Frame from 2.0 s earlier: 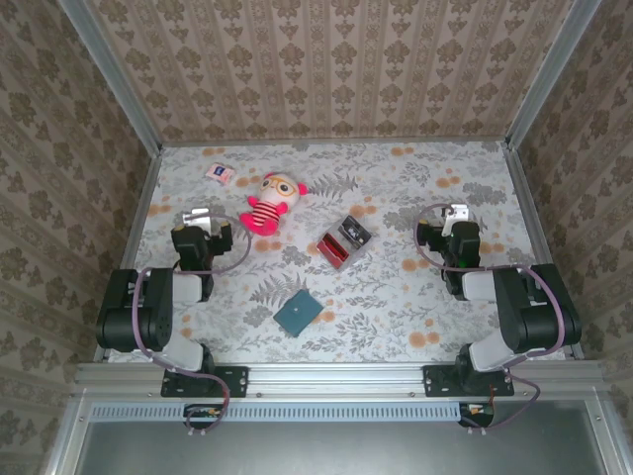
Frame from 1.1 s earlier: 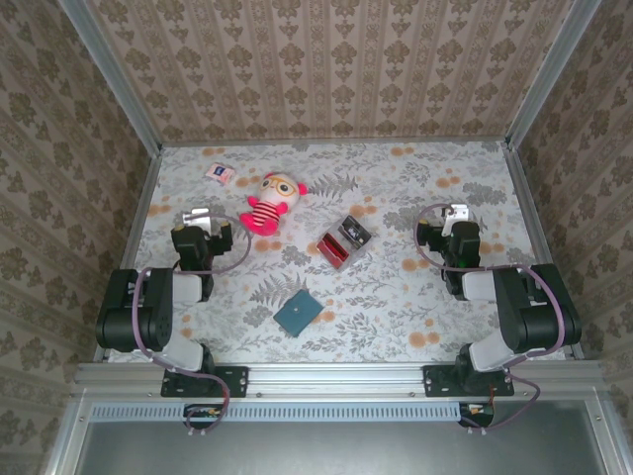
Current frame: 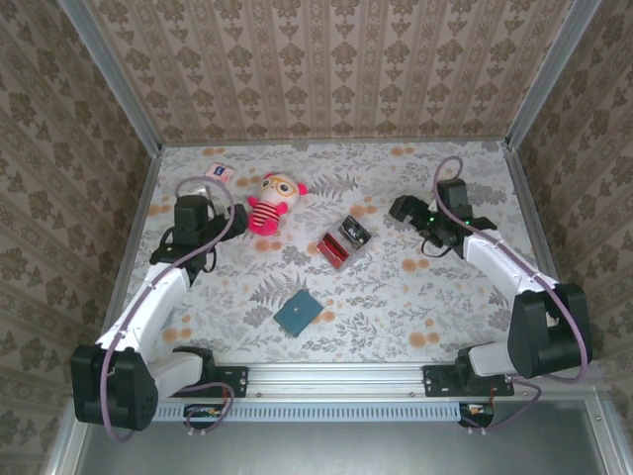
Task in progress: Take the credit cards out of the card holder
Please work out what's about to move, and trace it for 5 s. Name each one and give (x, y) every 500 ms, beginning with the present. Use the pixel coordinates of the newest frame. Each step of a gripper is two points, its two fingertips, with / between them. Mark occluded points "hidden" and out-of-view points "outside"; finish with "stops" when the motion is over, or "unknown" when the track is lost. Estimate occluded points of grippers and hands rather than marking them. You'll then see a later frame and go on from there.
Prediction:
clear plastic tray with red and black cards: (344, 241) (344, 241) (344, 241) (341, 233) (333, 219) (330, 216) stops
teal card holder: (298, 313) (298, 313) (298, 313) (298, 313) (298, 313) (298, 313) (298, 313) (302, 308) (326, 280) stops
robot's left gripper: (205, 224)/(238, 212) (265, 246)/(292, 233) (308, 245)/(329, 231) (317, 242)/(331, 229) (314, 231)/(327, 219) (285, 265)/(312, 258) (280, 299)/(314, 310) (292, 298)/(314, 308) (311, 266)/(339, 275) (255, 266)/(287, 257) (248, 269)/(278, 255)
robot's right gripper: (395, 210)/(422, 228) (357, 241)/(378, 259) (349, 239)/(366, 256) (344, 231)/(358, 245) (336, 210)/(350, 222) (349, 215)/(373, 227) (353, 217)/(380, 229) (365, 216)/(392, 230) (376, 221)/(401, 234) (329, 247)/(344, 248) (314, 260)/(329, 259)

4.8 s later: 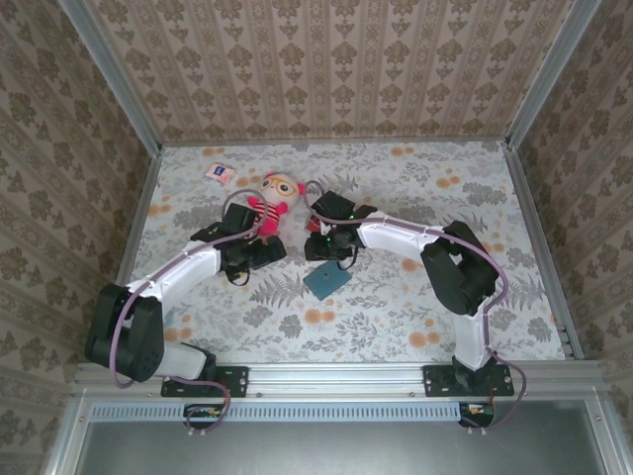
robot's left gripper: (248, 269)/(278, 255) (250, 270)/(280, 255) (264, 281)/(291, 265) (289, 282)/(307, 272) (298, 284)/(313, 275) (306, 284)/(319, 276) (310, 282)/(322, 274) (313, 280)/(320, 275) (316, 273)/(318, 271) stops
robot's right gripper: (311, 255)/(325, 255) (322, 268)/(339, 267) (326, 286)/(345, 287) (334, 269)/(347, 272) (333, 272)/(344, 274) (333, 274)/(343, 275) (333, 274)/(342, 275) (332, 273)/(342, 275) (331, 268)/(346, 270) (327, 264)/(337, 265) (322, 270)/(335, 271)

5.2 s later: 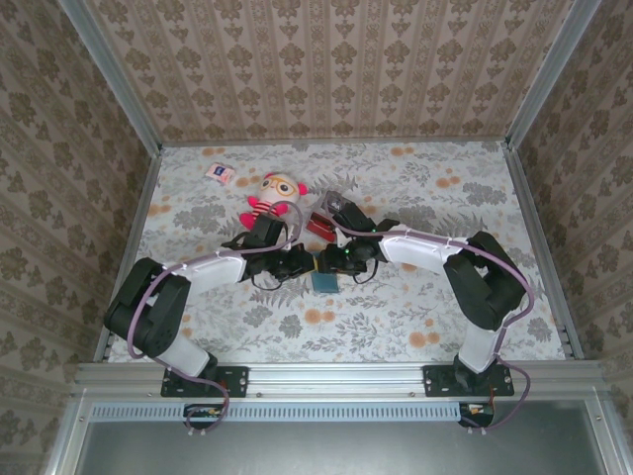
teal card holder: (324, 273) (323, 273) (321, 275) (317, 276) (310, 276) (303, 275) (309, 274) (316, 274) (319, 273) stops
robot's left gripper: (314, 268)/(315, 268) (312, 269)/(313, 268) (311, 268)/(311, 268) (292, 272)/(315, 262) (257, 259)/(286, 245) (252, 258)/(281, 243) (268, 262)/(293, 247) (291, 269)/(305, 261) (296, 271)/(308, 264) (300, 273)/(314, 265) (312, 268)/(325, 261)
robot's right gripper: (321, 270)/(334, 271) (327, 269)/(337, 269) (334, 270)/(344, 270) (337, 272)/(339, 272) (323, 262)/(325, 262) (311, 260)/(312, 260) (341, 263)/(342, 263) (353, 267)/(355, 267) (354, 269)/(356, 270) stops

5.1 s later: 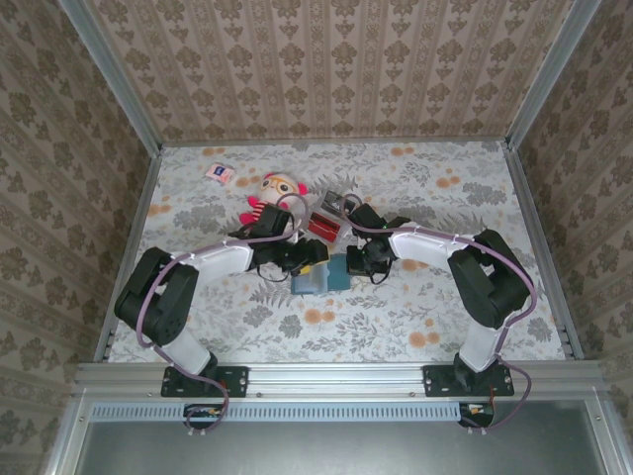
robot's left gripper: (316, 267)/(329, 260) (333, 266)/(344, 260) (336, 269)/(341, 267) (337, 271)/(337, 271) (336, 272)/(336, 272) (331, 267)/(331, 267) (301, 276)/(315, 269) (299, 275)/(315, 268) (296, 275)/(313, 268) (303, 274)/(318, 267) (316, 273)/(328, 267)
robot's right gripper: (353, 273)/(354, 273) (358, 266)/(367, 268) (358, 260)/(361, 261) (355, 254)/(361, 256) (345, 264)/(346, 264) (343, 273)/(344, 273) stops

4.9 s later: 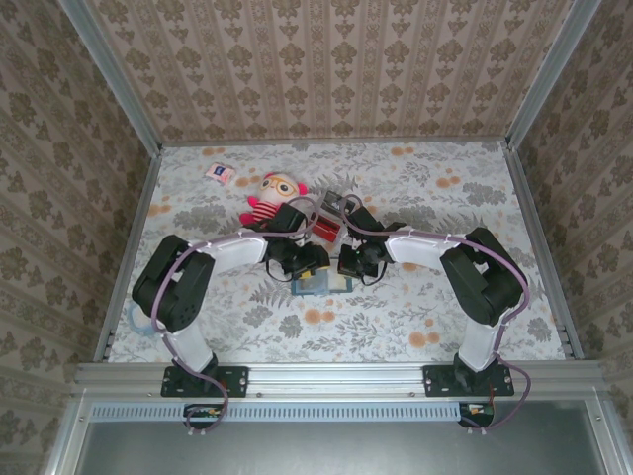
robot's left gripper: (314, 273)/(327, 267) (317, 274)/(322, 272) (318, 274)/(319, 274) (315, 272)/(316, 271) (294, 277)/(304, 272) (293, 277)/(301, 273) (296, 274)/(303, 271) (299, 275)/(307, 271) (308, 271)/(313, 268) (317, 271)/(323, 267) (326, 266)/(335, 262)
robot's right gripper: (342, 273)/(343, 273) (338, 272)/(343, 273) (328, 273)/(343, 275) (329, 273)/(343, 275) (330, 273)/(343, 275) (330, 273)/(343, 275) (330, 273)/(343, 275) (330, 273)/(343, 275) (330, 274)/(343, 275) (334, 268)/(346, 270) (347, 257)/(358, 261)

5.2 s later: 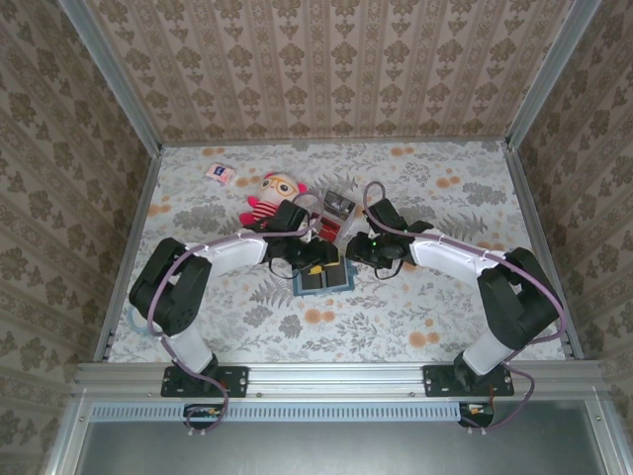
black credit card: (335, 272) (335, 272) (335, 272) (335, 272) (334, 272) (333, 272) (331, 272) (328, 272) (328, 268) (324, 245) (320, 223)
robot's left gripper: (326, 268)/(338, 262) (317, 266)/(326, 260) (320, 269)/(326, 266) (321, 270)/(327, 266) (321, 270)/(325, 268) (321, 270)/(321, 270) (317, 268)/(317, 268) (315, 271)/(319, 268) (317, 270)/(318, 269) (298, 256)/(298, 256) (308, 218)/(308, 218)
robot's right gripper: (349, 255)/(360, 259) (338, 261)/(342, 262) (341, 269)/(347, 270) (339, 270)/(345, 272) (339, 271)/(344, 272) (339, 271)/(344, 272) (339, 271)/(344, 272) (336, 271)/(341, 272) (336, 271)/(341, 272) (334, 262)/(343, 264) (323, 216)/(332, 226)

